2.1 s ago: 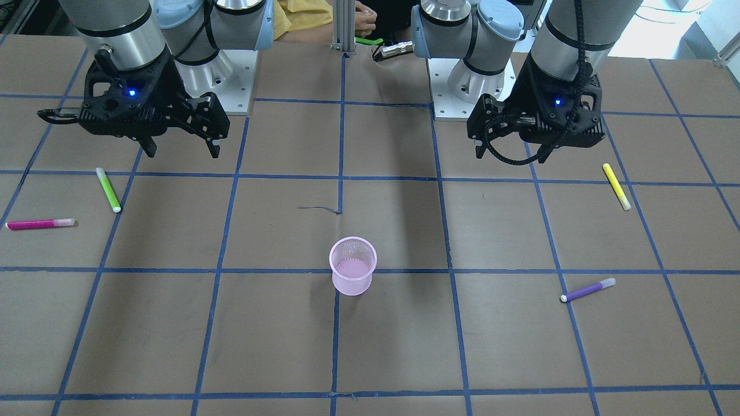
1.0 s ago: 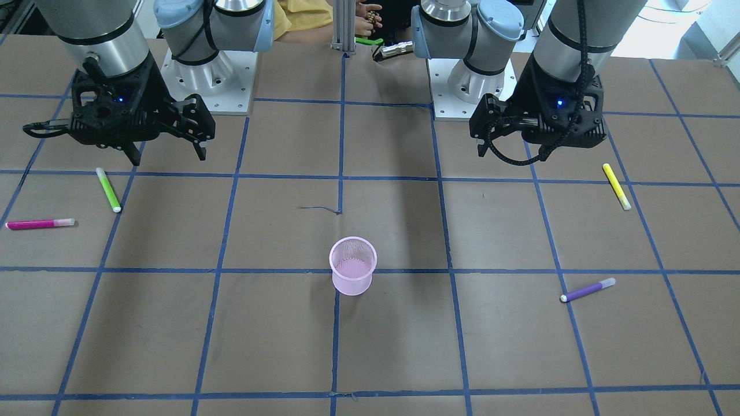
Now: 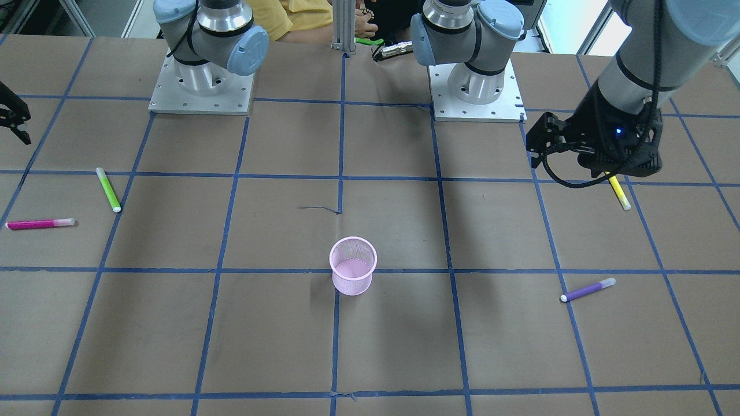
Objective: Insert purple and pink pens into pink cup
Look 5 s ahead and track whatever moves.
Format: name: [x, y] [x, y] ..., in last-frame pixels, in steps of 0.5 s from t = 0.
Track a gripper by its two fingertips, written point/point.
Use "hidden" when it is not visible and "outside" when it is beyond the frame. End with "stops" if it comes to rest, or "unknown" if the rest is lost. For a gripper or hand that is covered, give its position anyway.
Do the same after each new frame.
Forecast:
pink pen: [40, 224] [40, 224] [40, 224] [40, 224] [40, 224] [40, 224] [39, 226] [39, 218] [40, 205] [68, 193] [142, 192]
purple pen: [587, 290] [587, 290] [587, 290] hidden hidden hidden hidden hidden hidden hidden [599, 278]
robot's left gripper: [587, 174]/[532, 165] [614, 233]/[562, 213] [609, 294]/[565, 265] [600, 315]/[566, 281] [584, 312]/[554, 278] [579, 311]/[553, 282] [575, 310]/[553, 285] [567, 304]/[560, 295] [575, 304]/[569, 297] [584, 301]/[578, 295] [581, 292]/[574, 286]
robot's right gripper: [27, 143]/outside outside outside [8, 205]/outside [20, 210]/outside [30, 212]/[14, 242] [30, 218]/[20, 237] [23, 221]/[20, 228] [5, 205]/[1, 213] [43, 185]/[38, 193] [129, 175]/[122, 184]

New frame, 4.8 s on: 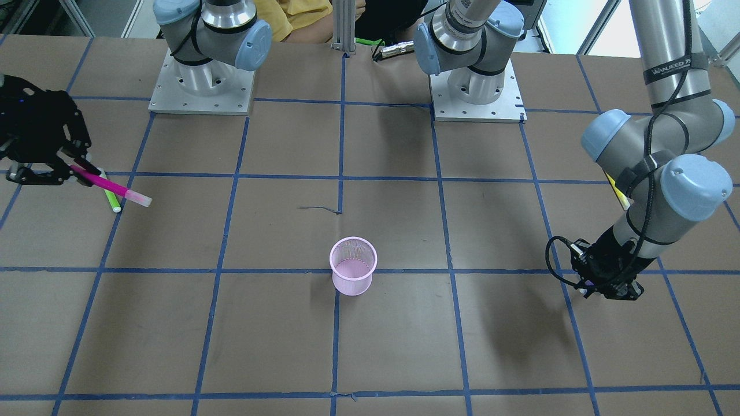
pink pen: [112, 186] [203, 203] [293, 221] [320, 228] [330, 233] [339, 240] [346, 256] [348, 261] stops
purple pen: [601, 281] [594, 271] [587, 262] [585, 260] [585, 260] [585, 260] [585, 258] [535, 249] [457, 235] [415, 240] [387, 252]
robot's left gripper: [584, 295]/[577, 289] [569, 284]/[562, 278] [565, 275]/[558, 269] [565, 275]/[558, 269] [565, 275]/[558, 269] [565, 275]/[558, 269] [566, 275]/[559, 269] [539, 266]/[532, 259] [442, 248]/[435, 241] [375, 265]/[366, 259] [349, 280]/[340, 274]
robot's right gripper: [96, 176]/[89, 184] [202, 181]/[195, 189] [280, 200]/[275, 207] [317, 215]/[313, 222] [326, 221]/[323, 228] [329, 225]/[325, 232] [335, 221]/[324, 242] [305, 219]/[289, 239] [239, 194]/[210, 212] [204, 162]/[165, 171] [201, 158]/[156, 159]

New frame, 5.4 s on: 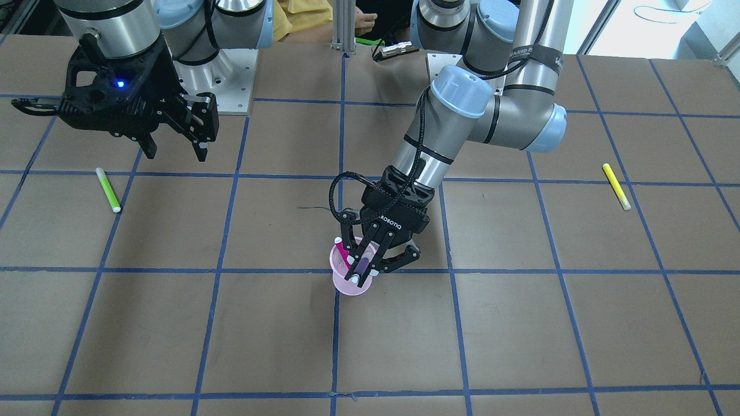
robot's left gripper: [355, 285]/[346, 280] [352, 290]/[343, 285] [349, 285]/[341, 281] [356, 289]/[335, 276] [369, 291]/[326, 265] [379, 281]/[334, 257] [430, 250]/[378, 230] [511, 201]/[456, 187] [534, 171]/[476, 162] [538, 166]/[480, 159] [538, 167]/[481, 160]

